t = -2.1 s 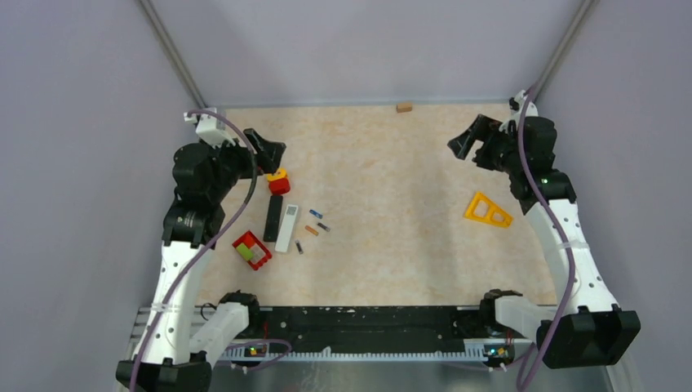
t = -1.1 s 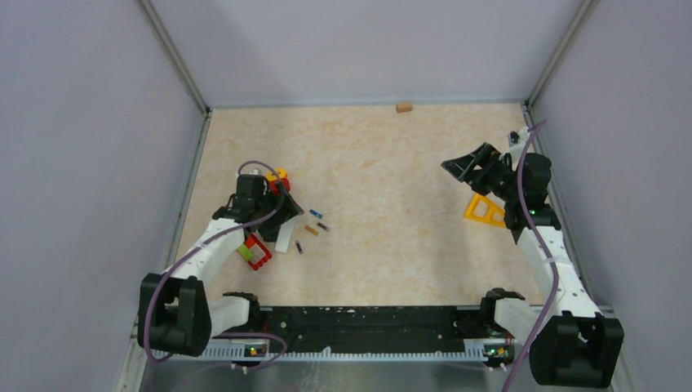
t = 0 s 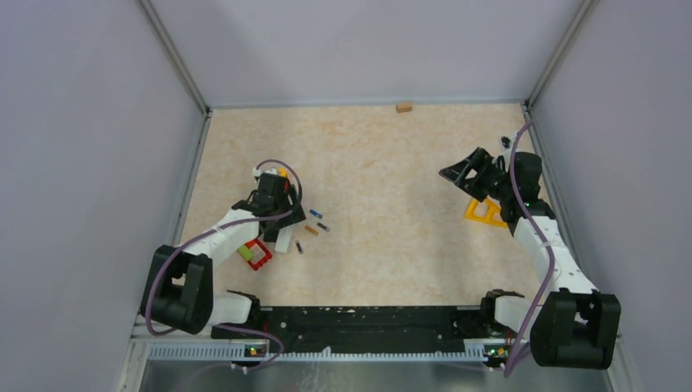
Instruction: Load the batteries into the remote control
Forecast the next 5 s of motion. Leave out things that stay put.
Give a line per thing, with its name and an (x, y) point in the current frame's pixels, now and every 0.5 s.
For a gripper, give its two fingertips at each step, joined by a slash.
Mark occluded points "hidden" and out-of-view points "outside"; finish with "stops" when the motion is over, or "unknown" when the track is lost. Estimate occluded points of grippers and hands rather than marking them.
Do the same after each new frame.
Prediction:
white remote control: (288, 228) (288, 228) (293, 218) (311, 202) (327, 189) (328, 191) (340, 189) (350, 190) (356, 192) stops
black battery: (299, 247) (299, 247) (320, 238) (316, 247) (312, 256) (307, 266) (303, 278) (298, 291) (296, 299) (298, 294) (300, 280)
robot's left gripper: (282, 224)/(303, 216) (284, 226)/(299, 222) (289, 213)/(300, 210) (309, 186)/(318, 182) (323, 182)/(331, 176) (321, 185)/(332, 178) (290, 196)/(314, 182) (287, 278)/(312, 268) (293, 306)/(307, 298) (295, 298)/(305, 293) (298, 288)/(301, 287)
robot's right gripper: (441, 171)/(456, 182) (441, 173)/(455, 183) (430, 178)/(444, 187) (368, 197)/(383, 195) (329, 204)/(343, 203) (326, 204)/(328, 205) (338, 203)/(341, 204) (353, 207)/(356, 207) (357, 206)/(360, 207) stops

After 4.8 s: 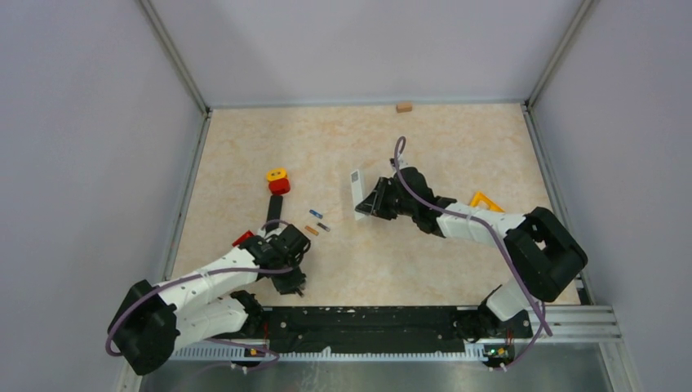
white remote control: (359, 193) (364, 194) (368, 192) (367, 189) (356, 174) (348, 172) (347, 170) (346, 155) stops
white battery cover: hidden hidden hidden hidden (358, 187) (355, 190) (355, 189) (357, 171) (358, 162) (358, 163) (362, 167)
black battery: (299, 291) (302, 256) (300, 231) stops
robot's left gripper: (296, 290)/(302, 287) (302, 267)/(302, 267) (298, 227)/(300, 226) (291, 213)/(310, 204) (322, 170)/(343, 165) (347, 170)/(353, 167) (353, 166)/(353, 165) (350, 144)/(351, 142) stops
robot's right gripper: (359, 208)/(362, 209) (363, 210)/(367, 211) (367, 205)/(371, 206) (368, 204)/(372, 205) (360, 187)/(363, 187) (354, 192)/(355, 191) (352, 193)/(353, 192) (360, 165)/(366, 171) (351, 159)/(352, 167) (352, 157)/(353, 164) (359, 163)/(360, 167)

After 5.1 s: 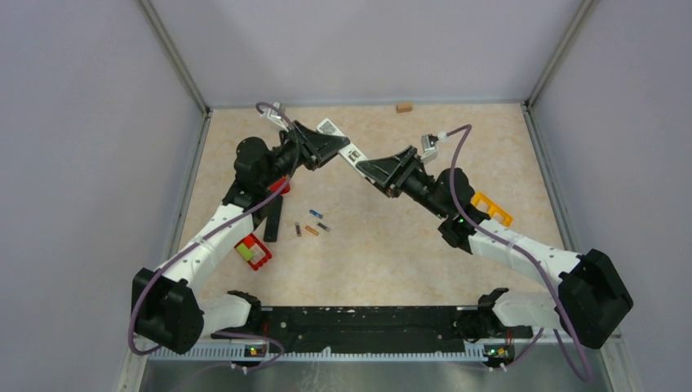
white remote control: (346, 151) (346, 151) (342, 154) (335, 160) (326, 172) (320, 178) (302, 179) (262, 178) hidden hidden hidden
white battery cover: (363, 168) (364, 169) (363, 172) (383, 169) hidden hidden (404, 211) hidden (404, 211) stops
robot's left gripper: (347, 142)/(348, 139) (347, 143)/(349, 140) (342, 147)/(345, 145) (335, 154)/(339, 153) (324, 166)/(329, 165) (321, 176)/(326, 175) (306, 177)/(311, 176) (255, 171)/(261, 168) (223, 180)/(230, 176) (210, 184)/(216, 179) (208, 185)/(214, 180)
robot's right gripper: (358, 163)/(361, 170) (358, 167)/(361, 178) (359, 175)/(360, 179) (371, 174)/(371, 175) (398, 185)/(398, 185) (399, 202)/(407, 210) (396, 199)/(405, 202) (321, 212)/(328, 209) (299, 222)/(305, 218) (307, 230)/(313, 225) (309, 230)/(310, 230)

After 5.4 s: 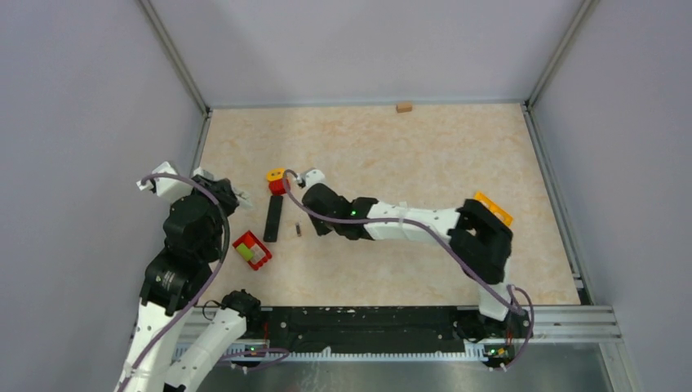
white remote control: (224, 188) (310, 196) (330, 200) (335, 187) (334, 182) (333, 177) (333, 173) (332, 170) stops
orange battery: hidden (370, 181) (353, 192) (343, 197) (338, 194) (339, 190) (339, 187) (339, 185) stops
robot's left gripper: (221, 184)/(227, 180) (320, 188)/(324, 187) (334, 192)/(336, 193) (340, 178)/(342, 179) (341, 176)/(341, 175) (340, 168)/(340, 168) (339, 167)/(340, 166) stops
robot's right gripper: (315, 221)/(316, 221) (364, 179)/(365, 179) (351, 191)/(352, 191) (342, 193)/(343, 192) (337, 191)/(338, 190) (338, 187)/(339, 187) (338, 188)/(340, 186) (337, 191)/(342, 186) (338, 184)/(340, 183) (337, 178)/(340, 176) (339, 178)/(343, 175)

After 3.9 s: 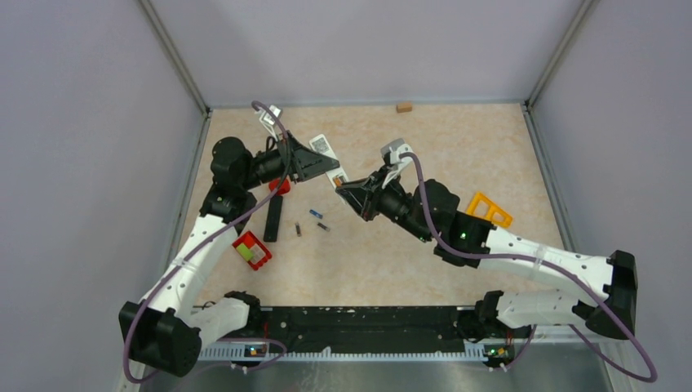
robot's left gripper: (338, 163)/(339, 162) (340, 163)/(340, 161) (339, 163)/(340, 161) (338, 160)/(339, 158) (335, 151)/(336, 149) (335, 148)/(335, 146) (336, 152)/(336, 151) stops
robot's right gripper: (339, 186)/(341, 185) (337, 178)/(339, 177) (338, 178)/(344, 175) (333, 179)/(350, 170) (353, 172)/(378, 179) (344, 162)/(355, 176) (336, 164)/(344, 177) (334, 168)/(340, 179) (335, 169)/(338, 173) (341, 168)/(348, 179) (346, 175)/(349, 178)

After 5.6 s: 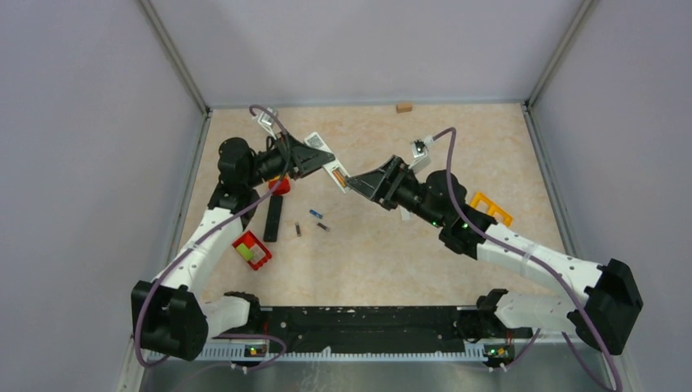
white remote control: (329, 162) (299, 169) (254, 185) hidden hidden hidden (266, 186) (283, 183) (283, 183) (281, 184) (274, 184)
orange battery: (339, 178) (308, 182) hidden hidden hidden hidden (274, 196) (294, 196) (294, 196) (291, 198) (284, 196)
black battery: (297, 230) (297, 230) (297, 230) hidden hidden hidden hidden hidden (384, 243) (384, 243) hidden
robot's left gripper: (332, 157)/(333, 155) (296, 165)/(300, 162) (249, 178)/(254, 175) (217, 184)/(223, 180) (217, 184)/(223, 180) (219, 184)/(225, 180) (256, 179)/(261, 176) (283, 179)/(287, 177) (281, 179)/(286, 177) (278, 180)/(283, 179) (271, 180)/(276, 178)
robot's right gripper: (347, 179)/(358, 186) (348, 188)/(359, 189) (305, 220)/(316, 217) (297, 231)/(307, 228) (295, 231)/(302, 228) (300, 228)/(301, 228) (348, 216)/(349, 216) (384, 238)/(385, 238) (379, 234)/(387, 236) (389, 230)/(396, 227) (390, 242)/(396, 235)

